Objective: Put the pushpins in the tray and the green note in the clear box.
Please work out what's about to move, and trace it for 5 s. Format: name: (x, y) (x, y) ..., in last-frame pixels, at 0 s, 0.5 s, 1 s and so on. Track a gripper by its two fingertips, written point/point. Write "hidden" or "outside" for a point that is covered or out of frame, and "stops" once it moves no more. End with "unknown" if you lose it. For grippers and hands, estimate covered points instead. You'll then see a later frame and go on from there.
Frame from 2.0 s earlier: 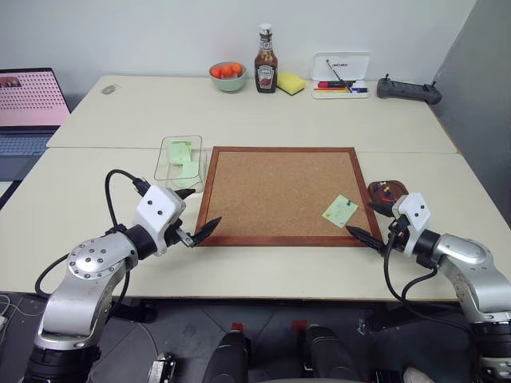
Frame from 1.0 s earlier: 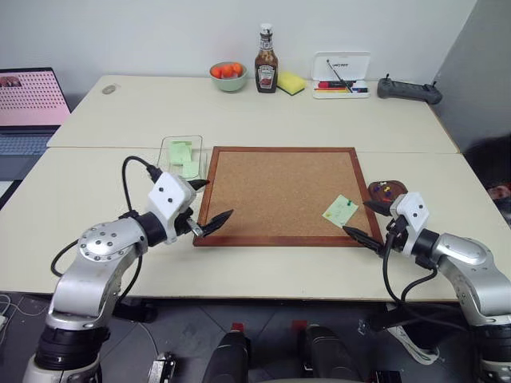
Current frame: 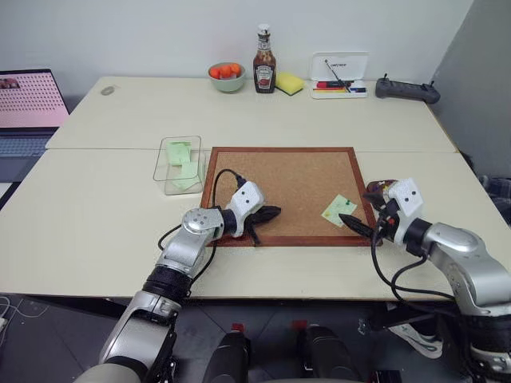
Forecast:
green pushpin: (348, 203) (350, 203) (347, 202) (347, 202) (362, 191) (386, 190) (391, 197) hidden hidden hidden hidden
right gripper: (362, 195)/(338, 214) (361, 194)/(340, 207) (351, 198)/(343, 204) (347, 200)/(345, 203) (363, 189)/(360, 191) (386, 187)/(383, 190) (392, 193)/(387, 197) (374, 196)/(363, 207) (347, 207)/(334, 223) (340, 216)/(336, 221) (341, 213)/(339, 215)

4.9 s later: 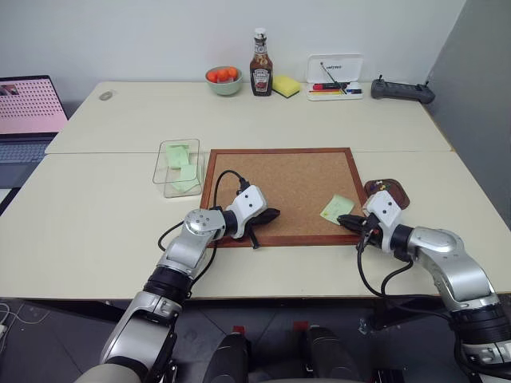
green note: (338, 210) (337, 210) (338, 210) (337, 210) (337, 210) (337, 210) (338, 210) (332, 207) (313, 205) (305, 198) (302, 195)
white pushpin: (339, 219) (347, 199) (391, 192) (393, 193) (395, 194) (395, 194) (395, 194) (396, 194) hidden hidden hidden
yellow pushpin: (326, 213) (326, 213) (326, 213) (326, 213) (326, 213) (326, 212) (325, 211) (321, 197) (315, 187) (310, 181) (306, 177)
left gripper: (280, 210)/(280, 212) (280, 210)/(280, 212) (280, 210)/(280, 212) (280, 210)/(280, 212) (280, 210)/(280, 212) (280, 210)/(280, 212) (280, 210)/(280, 212) (279, 205)/(280, 208) (284, 192)/(291, 197) (294, 185)/(307, 191) (304, 186)/(311, 189)
right gripper: (339, 217)/(337, 219) (347, 197)/(345, 199) (391, 189)/(388, 192) (364, 195)/(357, 204) (338, 200)/(326, 215) (328, 207)/(322, 215) (326, 209)/(323, 213) (321, 196)/(318, 199) (315, 186)/(313, 190) (310, 178)/(307, 183) (307, 175)/(304, 179)

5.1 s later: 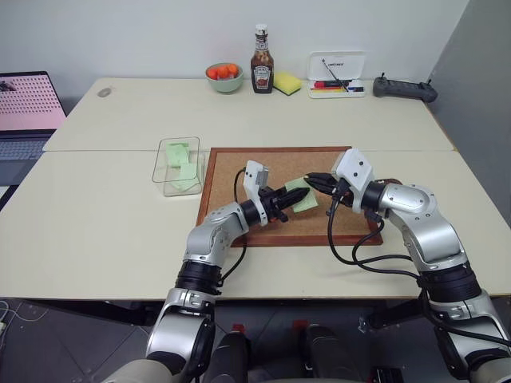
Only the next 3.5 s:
green note: (302, 195) (304, 195) (301, 194) (296, 194) (292, 194) (238, 173) (183, 151) (164, 144)
yellow pushpin: (306, 176) (304, 174) (325, 174) (358, 181) (384, 188) hidden hidden hidden
left gripper: (307, 188)/(311, 188) (306, 188)/(309, 189) (302, 188)/(305, 189) (298, 187)/(301, 189) (294, 187)/(296, 188) (239, 165)/(241, 167) (183, 144)/(186, 146) (166, 137)/(168, 139)
right gripper: (307, 175)/(303, 179) (305, 171)/(301, 176) (326, 173)/(322, 177) (359, 180)/(355, 184) (387, 184)/(380, 191) (340, 171)/(330, 188) (293, 158)/(280, 185) (276, 155)/(261, 185)

